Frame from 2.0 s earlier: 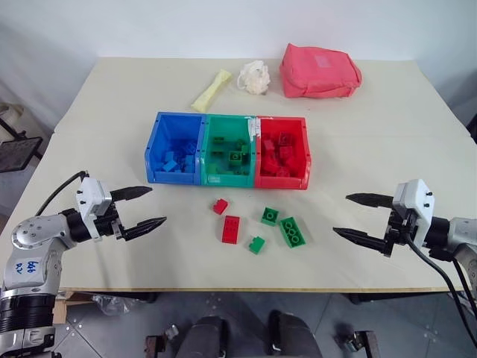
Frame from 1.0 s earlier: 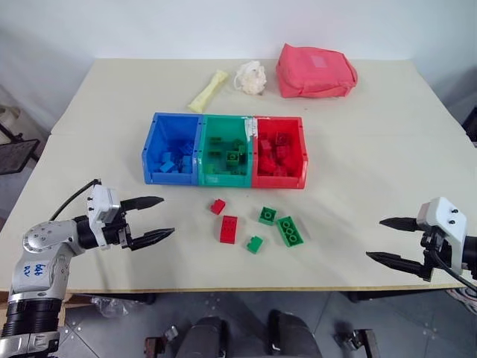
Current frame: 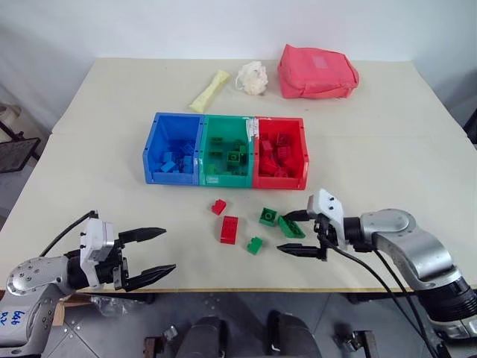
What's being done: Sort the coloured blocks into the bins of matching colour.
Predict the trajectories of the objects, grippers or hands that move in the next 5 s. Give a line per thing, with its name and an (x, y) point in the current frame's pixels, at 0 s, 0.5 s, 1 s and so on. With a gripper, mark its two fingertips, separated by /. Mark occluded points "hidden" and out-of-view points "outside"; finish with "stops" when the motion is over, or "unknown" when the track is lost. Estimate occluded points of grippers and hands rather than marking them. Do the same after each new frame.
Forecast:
long green block: (291, 227) (285, 228) (288, 213) (265, 169) (222, 148) (216, 158) (216, 159) (219, 158) (221, 158) (220, 158) (216, 159)
square green block: (268, 217) (265, 216) (265, 216) (263, 216) (260, 216) (259, 216) (260, 216) (262, 216) (264, 214) (254, 193) (230, 143)
left gripper: (167, 230)/(177, 266) (167, 224)/(178, 259) (169, 216)/(180, 249) (174, 208)/(185, 240) (174, 201)/(186, 233) (175, 199)/(186, 231) (176, 203)/(186, 236) (173, 207)/(181, 242) (178, 207)/(186, 243) (179, 208)/(189, 244) (180, 207)/(192, 242)
right gripper: (282, 217)/(277, 247) (279, 217)/(274, 238) (283, 202)/(276, 223) (262, 157)/(254, 181) (222, 129)/(213, 156) (239, 151)/(231, 186) (275, 191)/(271, 225) (300, 200)/(293, 231) (263, 200)/(256, 223) (247, 182)/(241, 198) (224, 122)/(214, 145)

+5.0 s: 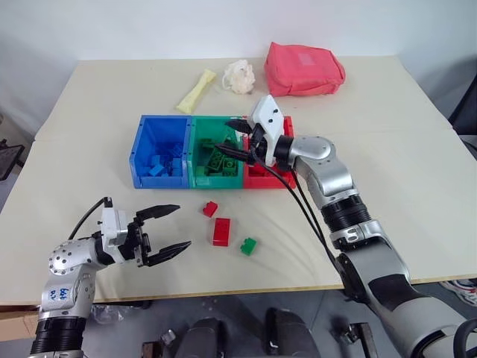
square green block: (230, 143) (214, 144) (218, 144) (218, 144) (218, 144) (218, 144) (218, 144) (216, 144) (218, 144) (215, 144) (213, 144)
small green block: (248, 246) (248, 246) (251, 245) (251, 245) (251, 245) (250, 249) (250, 250) (249, 250) (248, 242) (240, 215) (227, 176)
left gripper: (180, 207)/(192, 242) (180, 204)/(192, 240) (177, 204)/(188, 238) (177, 204)/(188, 239) (179, 210)/(190, 245) (178, 210)/(191, 244) (179, 210)/(191, 245) (180, 222)/(189, 260) (185, 231)/(186, 273) (187, 227)/(189, 268) (186, 216)/(190, 255)
right gripper: (224, 122)/(214, 145) (249, 148)/(239, 181) (300, 214)/(297, 248) (261, 224)/(259, 259) (245, 234)/(244, 252) (242, 241)/(243, 246) (248, 232)/(248, 262) (249, 233)/(247, 267) (250, 235)/(249, 251) (244, 207)/(240, 225) (233, 160)/(223, 186)

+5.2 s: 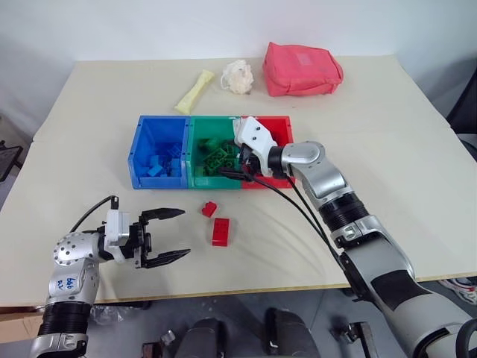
long green block: (215, 158) (217, 157) (220, 156) (223, 156) (224, 156) (227, 155) stops
square green block: (212, 145) (217, 144) (221, 144) (224, 144) (225, 144) (228, 143) (230, 143) stops
small green block: (221, 161) (214, 167) (217, 167) (220, 166) (222, 166) (225, 166) stops
long red block: (221, 232) (222, 231) (225, 231) (227, 230) (228, 230) (230, 230) (239, 228) (247, 227) (246, 225) (250, 223) (263, 204)
small red block: (209, 209) (211, 208) (214, 208) (216, 207) (218, 207) (220, 206) (221, 206) (221, 206) (221, 205) (221, 205) hidden
left gripper: (186, 212)/(191, 250) (183, 219)/(196, 253) (182, 230)/(203, 258) (189, 239)/(217, 262) (201, 237)/(227, 259) (206, 234)/(230, 255) (217, 223)/(242, 244) (225, 216)/(251, 236) (236, 215)/(254, 230) (246, 215)/(260, 228) (259, 197)/(272, 211)
right gripper: (229, 141)/(217, 170) (245, 158)/(241, 191) (268, 182)/(270, 216) (287, 201)/(293, 235) (288, 202)/(295, 236) (290, 204)/(298, 239) (295, 205)/(302, 241) (297, 207)/(303, 243) (304, 207)/(308, 243) (309, 206)/(311, 242) (318, 199)/(315, 234)

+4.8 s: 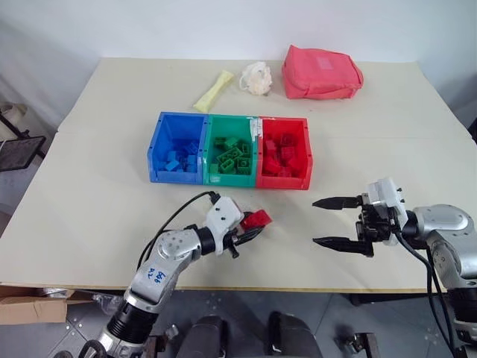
long red block: (256, 221) (275, 179) (297, 153) (284, 157) (282, 159) (279, 158) (279, 158) (279, 158) (288, 159) (288, 160) (282, 160)
small red block: hidden hidden (227, 204) (224, 204) (221, 205) (220, 206) (220, 206) (221, 206) (256, 165) (286, 135) (284, 141)
left gripper: (251, 213)/(265, 227) (271, 172)/(284, 186) (301, 133)/(320, 156) (284, 129)/(304, 157) (221, 192)/(234, 222) (186, 204)/(200, 233) (212, 199)/(227, 222) (221, 201)/(229, 210) (256, 158)/(262, 171) (294, 119)/(306, 135) (277, 119)/(295, 148)
right gripper: (312, 204)/(312, 239) (326, 192)/(319, 225) (335, 198)/(320, 230) (340, 192)/(323, 225) (331, 190)/(320, 223) (321, 195)/(316, 229) (320, 195)/(315, 228) (321, 198)/(314, 232) (329, 200)/(318, 233) (332, 203)/(318, 236) (334, 202)/(319, 234)

